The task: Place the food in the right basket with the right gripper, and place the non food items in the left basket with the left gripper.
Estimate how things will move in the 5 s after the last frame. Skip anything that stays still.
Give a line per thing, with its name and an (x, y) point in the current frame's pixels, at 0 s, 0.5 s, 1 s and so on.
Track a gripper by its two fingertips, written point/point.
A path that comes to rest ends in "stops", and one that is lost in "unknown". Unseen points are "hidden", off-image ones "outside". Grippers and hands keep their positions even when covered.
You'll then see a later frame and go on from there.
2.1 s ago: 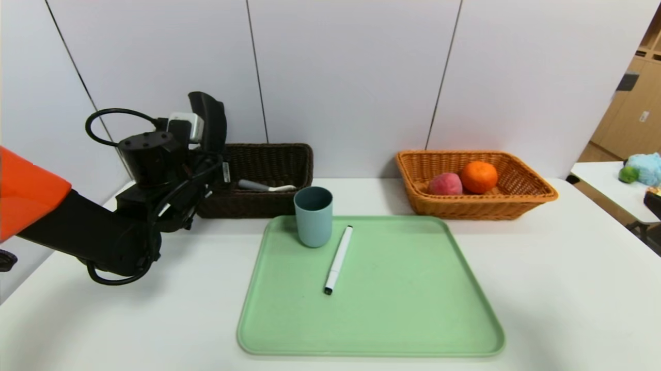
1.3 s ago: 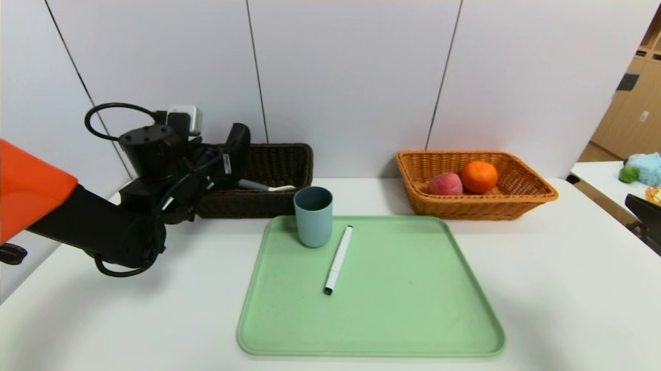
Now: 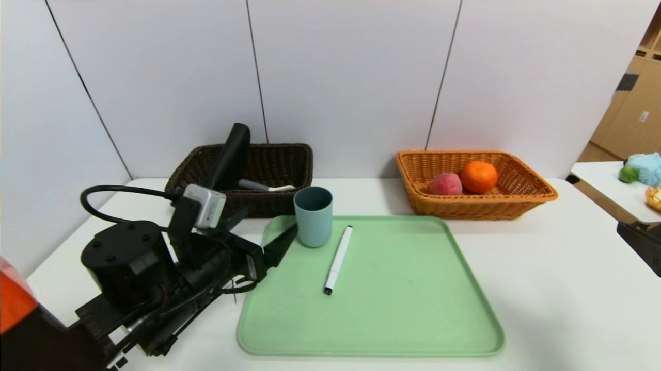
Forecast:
blue cup: (313, 216) (313, 216) (313, 216) (313, 216) (313, 216) (312, 217) (322, 224) (298, 144) (261, 121) (257, 139) (263, 156)
left gripper: (248, 209)/(297, 225) (267, 221)/(314, 231) (283, 216)/(329, 226) (291, 213)/(339, 220) (293, 209)/(342, 215) (293, 208)/(340, 212) (301, 214)/(350, 220) (275, 134)/(327, 132) (244, 112)/(287, 111) (243, 131)/(280, 132) (249, 149)/(284, 151)
right gripper: (618, 224)/(642, 223) (620, 218)/(645, 223) (621, 216)/(647, 223) (626, 216)/(651, 223) (629, 217)/(653, 223) (629, 217)/(654, 224) (629, 218)/(654, 224) (627, 225)/(648, 224) (632, 233)/(650, 228) (634, 237)/(652, 232) (633, 240)/(652, 234)

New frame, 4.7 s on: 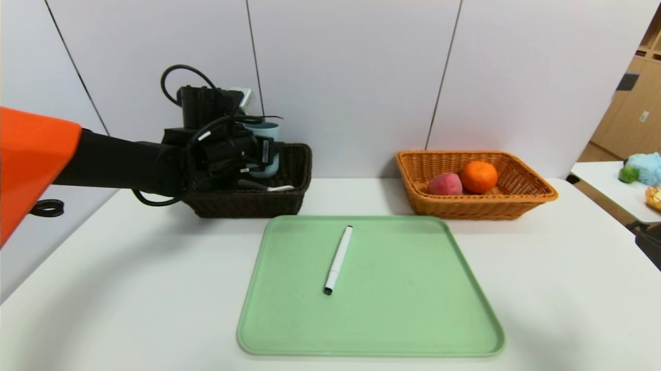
blue cup: (261, 150) (265, 161) (269, 165) (270, 165) (271, 165) (271, 165) (271, 165) (271, 165) (273, 166) (278, 167) (281, 168)
left gripper: (248, 143)/(283, 144) (251, 155)/(285, 157) (248, 149)/(289, 151) (252, 122)/(287, 122) (270, 118)/(293, 123) (310, 217)/(324, 222) (334, 255)/(349, 261) (335, 261)/(359, 270) (332, 264)/(358, 272) (332, 265)/(350, 271) (332, 261)/(345, 266)

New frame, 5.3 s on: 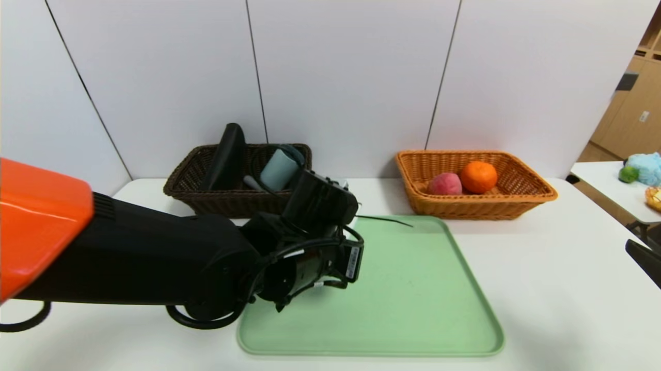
white marker pen: hidden (294, 111) (260, 132) (250, 155) (249, 177) (249, 183) stops
left gripper: (334, 250)/(346, 255) (286, 139)/(299, 141) (251, 149)/(262, 151) (236, 153)/(255, 156) (229, 152)/(257, 156) (169, 180)/(199, 180) (90, 218)/(119, 213) (10, 256)/(38, 246) (1, 326)/(17, 318) outside outside
right gripper: (626, 242)/(648, 236) (624, 247)/(647, 241) (625, 252)/(648, 246) (627, 254)/(649, 248) (628, 255)/(650, 249) outside outside outside outside outside outside

